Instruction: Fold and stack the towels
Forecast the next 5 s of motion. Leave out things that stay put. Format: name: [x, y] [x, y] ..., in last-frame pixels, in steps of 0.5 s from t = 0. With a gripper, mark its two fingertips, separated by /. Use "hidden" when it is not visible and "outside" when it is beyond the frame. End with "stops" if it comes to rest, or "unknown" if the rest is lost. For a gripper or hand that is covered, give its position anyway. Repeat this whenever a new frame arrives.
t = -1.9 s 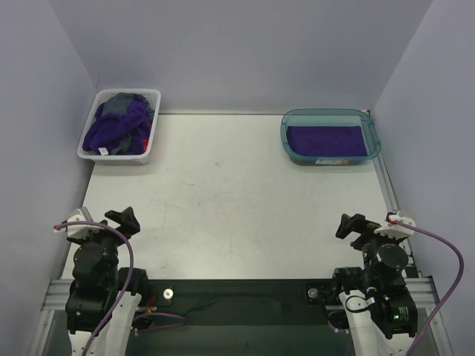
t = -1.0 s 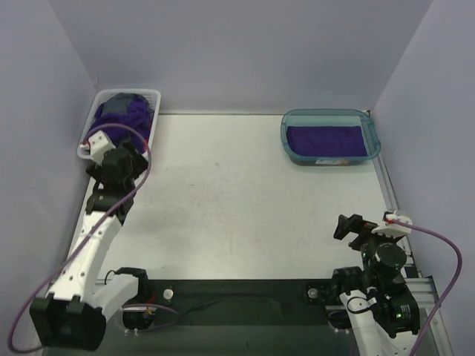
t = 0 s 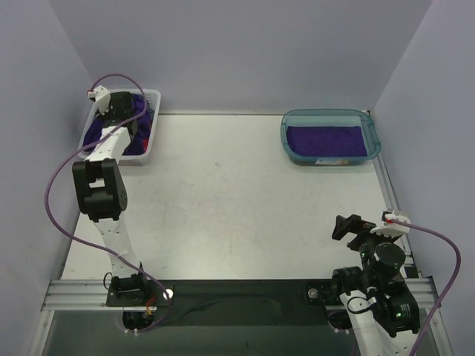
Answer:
purple towel: [117, 129] [113, 116] [160, 78] [206, 191] [212, 217] [212, 218] [212, 218] [213, 220] [221, 231] [219, 231] [216, 230]
robot's left gripper: [109, 127]/[113, 124] [112, 91]/[112, 91] [154, 35]/[154, 35] [211, 209]/[211, 209] [194, 246]/[215, 241] [175, 207]/[194, 199] [187, 206]/[198, 203] [190, 214]/[197, 212] [191, 238]/[206, 233] [171, 204]/[191, 200] [168, 196]/[184, 194]
robot's right gripper: [335, 209]/[363, 215] [334, 210]/[361, 215] [331, 211]/[358, 215] [321, 206]/[348, 204] [278, 209]/[299, 206] [247, 180]/[264, 182] [234, 173]/[248, 180] [233, 178]/[234, 178] [248, 153]/[261, 155] [255, 172]/[265, 172] [248, 173]/[257, 172]

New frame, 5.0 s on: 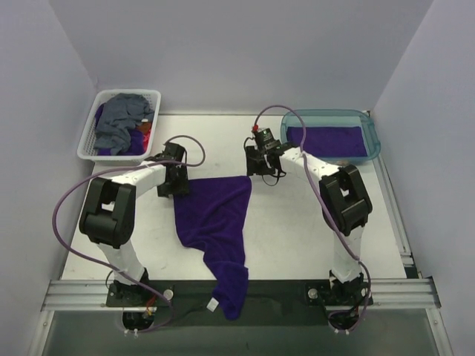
purple towel: [216, 230] [216, 229] [216, 229] [217, 229] [217, 229] [216, 229] [215, 218] [212, 152] [221, 99] [225, 134] [221, 150]
robot's left gripper: [168, 196]/[184, 194] [170, 195]/[185, 193] [170, 195]/[185, 193] [169, 194]/[187, 191] [173, 186]/[187, 183] [176, 184]/[179, 183] [176, 182]/[177, 182] [161, 90]/[162, 90] [154, 70]/[154, 70] [149, 67]/[150, 67] [150, 87]/[150, 87]
robot's right gripper: [248, 173]/[257, 172] [243, 177]/[252, 175] [245, 177]/[251, 176] [248, 177]/[248, 177] [247, 177]/[247, 177] [247, 177]/[247, 177] [249, 176]/[249, 176] [262, 94]/[262, 94] [282, 66]/[283, 66] [285, 62]/[285, 62] [285, 80]/[285, 80]

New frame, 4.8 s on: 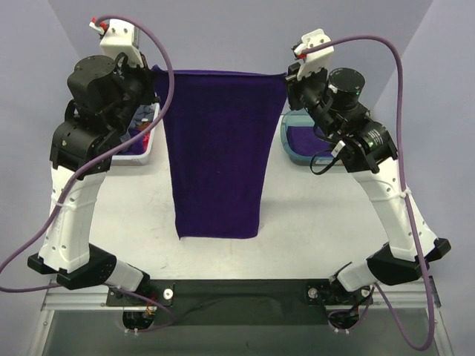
purple towel: [220, 148] [225, 153] [229, 167] [231, 176] [230, 182] [230, 188] [231, 196] [232, 205] [233, 201] [233, 194] [234, 192]
robot's left gripper: [150, 72]/[150, 72] [148, 112]/[148, 112] [143, 109]/[143, 109] [164, 101]/[164, 101] [180, 127]/[180, 127] [179, 126]/[179, 126] [180, 142]/[181, 142] [187, 190]/[187, 190] [188, 213]/[189, 213] [191, 196]/[191, 196] [188, 185]/[188, 185]
robot's right gripper: [283, 70]/[283, 70] [291, 104]/[291, 104] [310, 100]/[311, 100] [282, 84]/[283, 84] [261, 122]/[261, 122] [259, 114]/[259, 114] [267, 131]/[267, 131] [273, 177]/[273, 177] [271, 205]/[271, 205] [272, 189]/[272, 189] [274, 173]/[274, 173]

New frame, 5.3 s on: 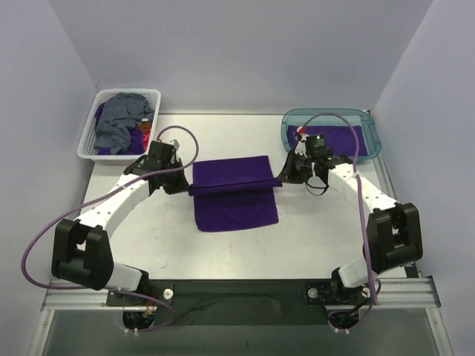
purple towel: [235, 194] [234, 198] [234, 198] [234, 198] [233, 201] [232, 203] [232, 204] stops
robot's left gripper: [189, 189]/[189, 189] [191, 216]/[191, 216] [191, 216]/[191, 216] [190, 214]/[190, 214] [188, 207]/[188, 207] [186, 211]/[186, 211] [185, 202]/[185, 202] [185, 216]/[185, 216] [174, 231]/[189, 227] [176, 221]/[193, 216] [193, 220]/[206, 219]
robot's right gripper: [278, 179]/[278, 179] [276, 205]/[276, 205] [276, 207]/[276, 207] [276, 204]/[276, 204] [276, 200]/[277, 200] [275, 207]/[275, 207] [276, 199]/[276, 199] [274, 207]/[274, 207] [271, 222]/[280, 222] [266, 208]/[275, 208] [254, 214]/[260, 212]

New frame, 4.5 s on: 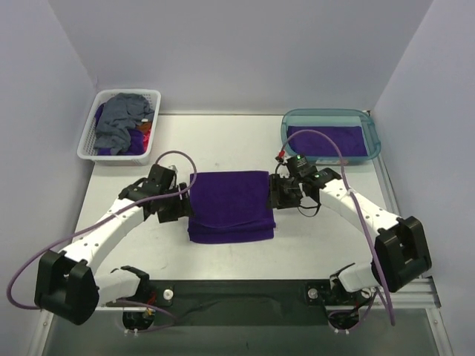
robot's left gripper: [177, 219]/[194, 214] [194, 221]/[206, 220] [189, 239]/[199, 239] [184, 244]/[197, 243] [183, 238]/[192, 235] [185, 242]/[189, 241] [177, 240]/[190, 236] [195, 184]/[206, 178] [196, 176]/[203, 171] [192, 175]/[204, 168] [192, 210]/[202, 206]
robot's right gripper: [265, 206]/[273, 206] [254, 215]/[259, 213] [255, 230]/[258, 229] [264, 251]/[268, 250] [266, 224]/[270, 224] [273, 237]/[275, 237] [271, 228]/[274, 229] [238, 168]/[251, 172] [250, 164]/[261, 170] [249, 162]/[262, 166] [252, 208]/[259, 210]

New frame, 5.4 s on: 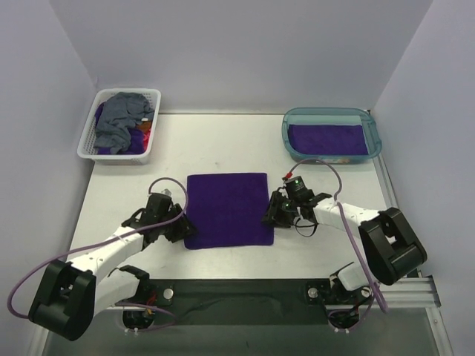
robot's left gripper: [189, 236]/[197, 230] [182, 218]/[198, 211] [176, 180]/[192, 179] [177, 183]/[191, 182] [175, 181]/[189, 181] [177, 179]/[190, 179] [175, 182]/[186, 182] [172, 174]/[185, 174] [178, 174]/[189, 175] [181, 181]/[190, 182] [185, 181]/[189, 182]
robot's right gripper: [262, 223]/[267, 225] [261, 195]/[268, 195] [256, 173]/[262, 171] [256, 179]/[263, 177] [259, 179]/[259, 179] stops

